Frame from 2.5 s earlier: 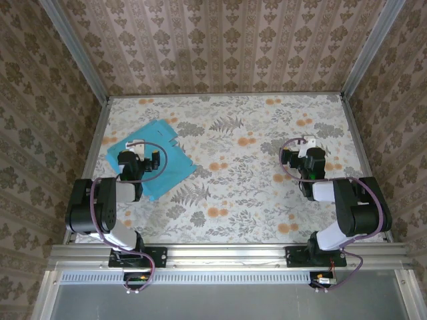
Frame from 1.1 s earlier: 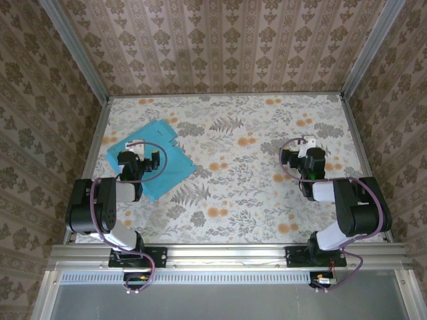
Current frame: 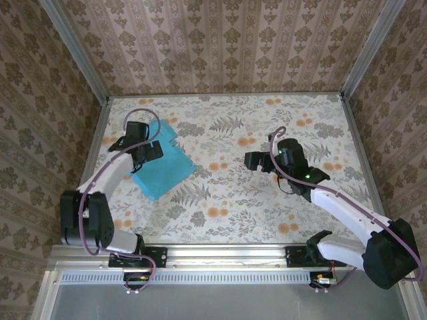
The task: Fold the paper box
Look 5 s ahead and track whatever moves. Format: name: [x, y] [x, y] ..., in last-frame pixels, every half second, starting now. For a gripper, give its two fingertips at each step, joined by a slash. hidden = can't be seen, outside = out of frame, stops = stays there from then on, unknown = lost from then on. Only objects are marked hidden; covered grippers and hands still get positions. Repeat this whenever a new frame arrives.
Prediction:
teal and beige flat paper box: [151, 160] [151, 160] [162, 159] [177, 163] [191, 167] [195, 167] [200, 170] [221, 179] stops
robot's left gripper: [132, 158]/[155, 151] [149, 164]/[170, 157] [166, 165]/[186, 159] [195, 172]/[217, 169] [182, 163]/[204, 157] [145, 176]/[163, 163] [149, 185]/[165, 172] [163, 186]/[179, 175] [174, 181]/[189, 172] [176, 180]/[191, 172] [177, 179]/[190, 172]
robot's right gripper: [248, 155]/[269, 154] [245, 160]/[266, 160] [246, 158]/[267, 159] [251, 159]/[272, 160] [234, 166]/[255, 164] [206, 168]/[227, 166] [219, 172]/[239, 174] [237, 183]/[258, 187] stops

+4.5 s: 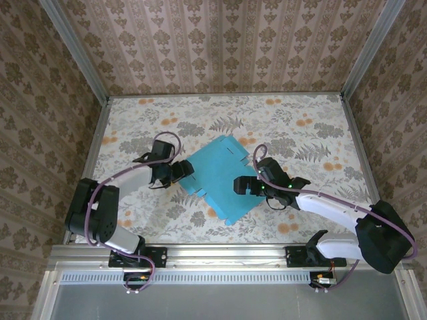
teal and beige flat paper box: [221, 179] [221, 179] [223, 178] [226, 177] [227, 177] [227, 176] [226, 176] [226, 174] [226, 174] [216, 167] [185, 155]
robot's left gripper: [176, 180]/[190, 172] [177, 179]/[190, 172] [177, 178]/[187, 173] [185, 166]/[192, 162] [181, 172]/[192, 165] [182, 172]/[194, 166] [183, 172]/[193, 165] [189, 163]/[195, 159] [193, 158]/[195, 156] [185, 146]/[187, 145] [151, 132]/[154, 131]
robot's right gripper: [237, 184]/[258, 185] [237, 185]/[258, 185] [239, 186]/[260, 186] [239, 186]/[260, 186] [238, 171]/[257, 175] [235, 175]/[254, 179] [232, 176]/[251, 179] [232, 176]/[251, 179] [233, 177]/[252, 181] [235, 161]/[255, 162] [245, 169]/[267, 168]

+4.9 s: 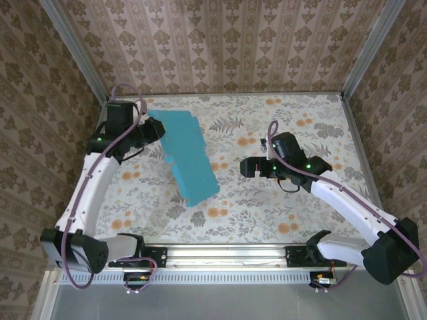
teal and beige flat paper box: [186, 155] [182, 155] [165, 155] [143, 157] [160, 167] [186, 175] [189, 175] [189, 175] [189, 175] [194, 177] [201, 179]
robot's left gripper: [160, 130]/[163, 129] [153, 130]/[157, 130] [163, 120]/[166, 121] [119, 124]/[122, 124] [178, 135]/[181, 136] [217, 149]/[231, 151] [179, 153]/[191, 150] [179, 151]/[192, 149] [174, 153]/[191, 154] stops
robot's right gripper: [242, 167]/[264, 167] [255, 164]/[277, 165] [260, 168]/[283, 170] [258, 168]/[280, 171] [263, 168]/[285, 173] [267, 172]/[288, 177] [247, 175]/[262, 179] [227, 163]/[237, 167] [228, 160]/[235, 163] [229, 160]/[235, 163] [229, 161]/[231, 163]

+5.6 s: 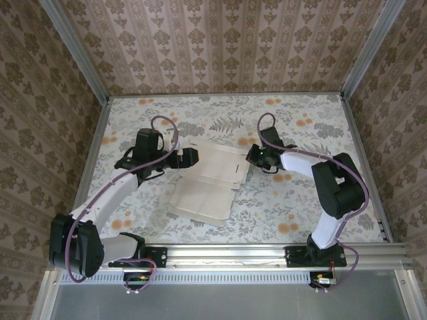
teal and beige flat paper box: [209, 181] [216, 186] [218, 189] [218, 191] [218, 191] [218, 191] [218, 190] [218, 188] [219, 184] stops
robot's left gripper: [179, 156]/[197, 155] [177, 159]/[192, 155] [173, 165]/[185, 160] [173, 165]/[183, 161] [178, 163]/[185, 161] [180, 165]/[185, 163] [183, 163]/[184, 163] [186, 158]/[186, 158] [186, 156]/[186, 156] stops
robot's right gripper: [248, 159]/[249, 159] [249, 154]/[250, 154] [248, 155]/[255, 156] [228, 180]/[234, 179] [227, 205]/[229, 204] [227, 215]/[228, 214] [228, 218]/[228, 218] [229, 216]/[229, 216] [229, 212]/[229, 212] stops

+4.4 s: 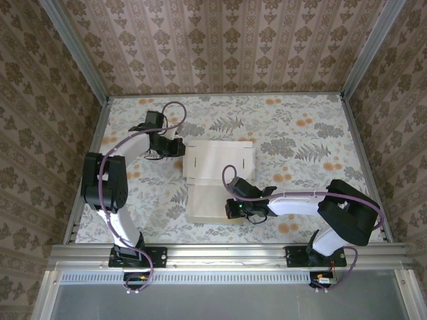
teal and beige flat paper box: [218, 181] [218, 181] [218, 181] [218, 182] [219, 184] [219, 185] [219, 185] [220, 186] [221, 187] stops
robot's left gripper: [184, 153]/[185, 153] [184, 155]/[184, 155] [185, 157]/[185, 157] [185, 163]/[185, 163] [190, 168]/[190, 168] [186, 170]/[186, 170] [188, 175]/[188, 175] [187, 179]/[187, 179] [183, 192]/[184, 192] [186, 186]/[189, 186] [185, 160]/[192, 160]
robot's right gripper: [228, 210]/[229, 210] [228, 210]/[229, 210] [228, 210]/[228, 210] [228, 209]/[228, 209] [228, 210]/[228, 209] [228, 209]/[229, 209] [230, 208]/[230, 208] [230, 207]/[231, 207] [230, 200]/[231, 200] [236, 177]/[240, 176] [232, 183]/[237, 182]

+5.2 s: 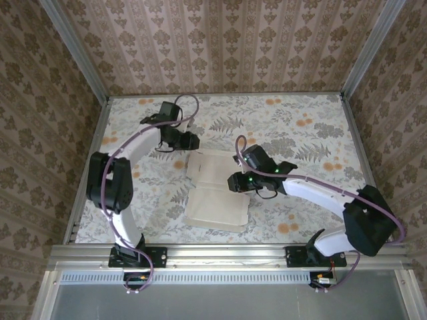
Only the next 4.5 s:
robot's left gripper: [190, 147]/[197, 147] [194, 146]/[203, 145] [194, 147]/[202, 146] [197, 147]/[204, 146] [204, 144]/[211, 143] [206, 148]/[212, 147] [205, 149]/[212, 149] [207, 148]/[213, 148] [198, 134]/[205, 135] [188, 147]/[195, 148]

